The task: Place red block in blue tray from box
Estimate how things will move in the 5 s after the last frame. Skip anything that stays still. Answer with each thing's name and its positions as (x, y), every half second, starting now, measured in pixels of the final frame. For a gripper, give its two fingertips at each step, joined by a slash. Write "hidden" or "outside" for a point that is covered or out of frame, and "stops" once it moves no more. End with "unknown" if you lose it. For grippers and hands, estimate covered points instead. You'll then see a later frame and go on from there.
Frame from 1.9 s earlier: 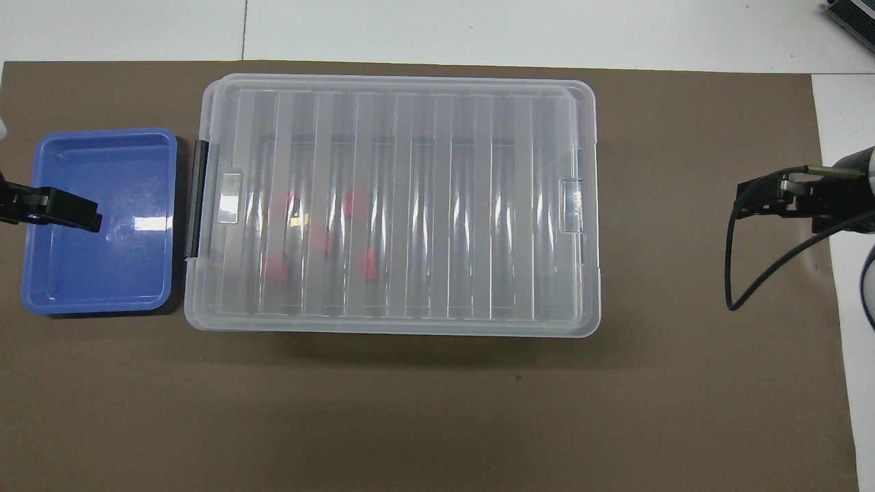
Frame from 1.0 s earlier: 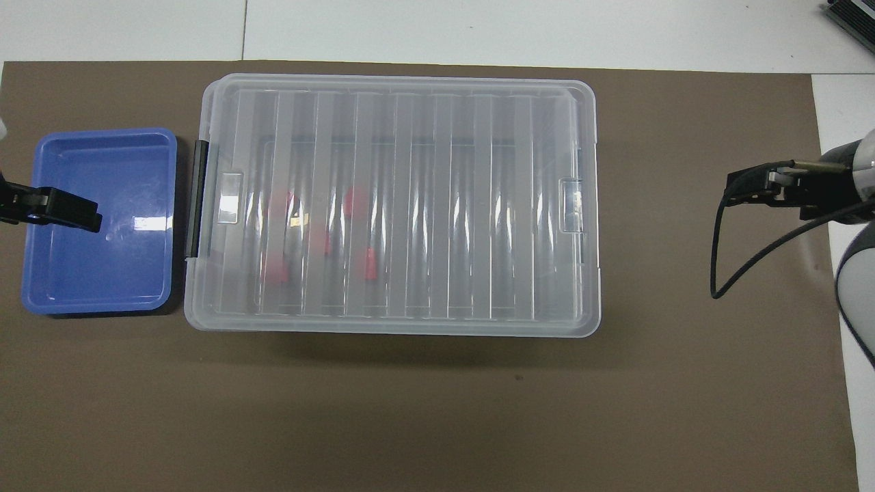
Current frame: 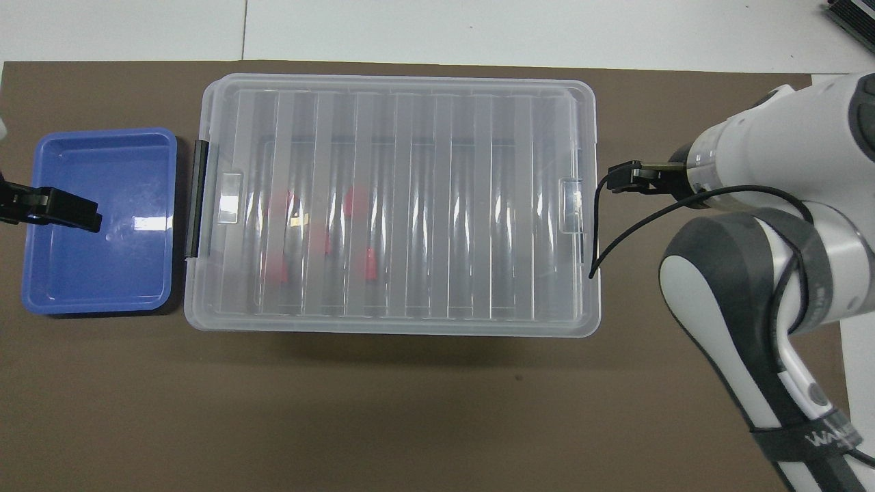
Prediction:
clear plastic box lid: (396, 204) (396, 204) (396, 204) (408, 204) (444, 204) (496, 205) (526, 206) (539, 206) (547, 206) stops
robot's left gripper: (92, 222)/(15, 215) (92, 222)/(15, 215) (93, 222)/(17, 215) (103, 220)/(26, 211) (158, 207)/(82, 200) (274, 191)/(204, 198) (300, 163)/(241, 169) (300, 188)/(247, 194) (320, 217)/(272, 226) (343, 233)/(297, 244) (344, 237)/(299, 248)
robot's right gripper: (677, 191)/(617, 185) (638, 196)/(582, 190) (637, 203)/(582, 198) (645, 206)/(590, 203) (677, 203)/(622, 207) (728, 196)/(676, 213) (753, 193)/(706, 219) (762, 192)/(718, 222) (770, 193)/(727, 224) (787, 207)/(732, 229) (784, 223)/(718, 226)

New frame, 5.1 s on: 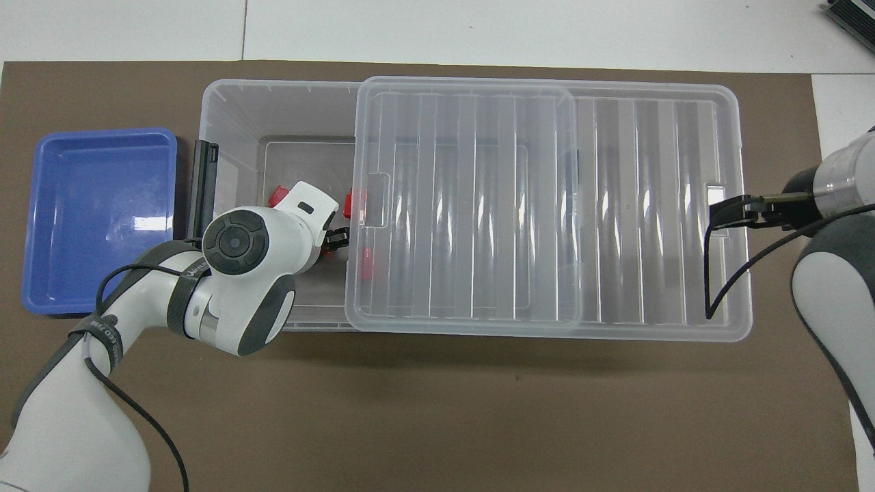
red block: hidden hidden hidden hidden (165, 178) (92, 178) (103, 188) (109, 209) stops
robot's left gripper: (344, 237)/(299, 248) (338, 239)/(309, 246) (329, 239)/(312, 242) (291, 206)/(271, 210) (196, 189)/(172, 188) (90, 188)/(68, 184) (111, 204)/(91, 200) (117, 218)/(99, 217) stops
robot's right gripper: (783, 223)/(717, 223) (807, 206)/(734, 202) (824, 220)/(748, 215) (823, 221)/(747, 215) (825, 230)/(749, 223) (826, 230)/(750, 223) (835, 227)/(760, 218) (829, 215)/(792, 209) (796, 201)/(795, 201) (771, 199)/(771, 199) (740, 201)/(740, 201)

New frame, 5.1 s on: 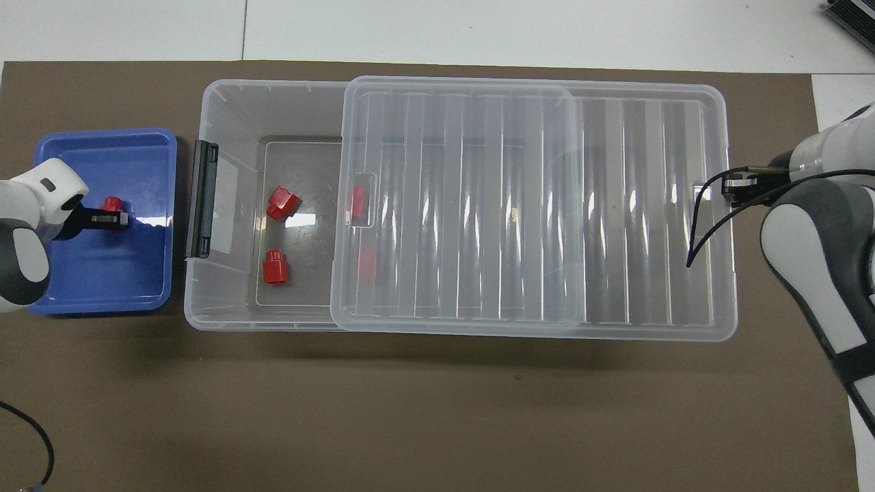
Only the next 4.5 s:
clear plastic box lid: (535, 206) (472, 205) (436, 204) (411, 204) (394, 204) stops
robot's left gripper: (123, 219)/(99, 219) (115, 213)/(87, 212) (89, 199)/(58, 198) (114, 214)/(79, 215) (162, 225)/(122, 227) (155, 231)/(78, 234) (102, 226)/(20, 232) (97, 226)/(15, 232) (117, 212)/(35, 216) (120, 213)/(39, 216)
robot's right gripper: (731, 201)/(731, 200) (665, 202)/(665, 202) (640, 205)/(640, 205) (616, 210)/(615, 210) (603, 213)/(602, 213) (635, 206)/(617, 206) (753, 222)/(691, 214) (786, 228)/(718, 219) (807, 219)/(734, 210) (803, 224)/(729, 216)

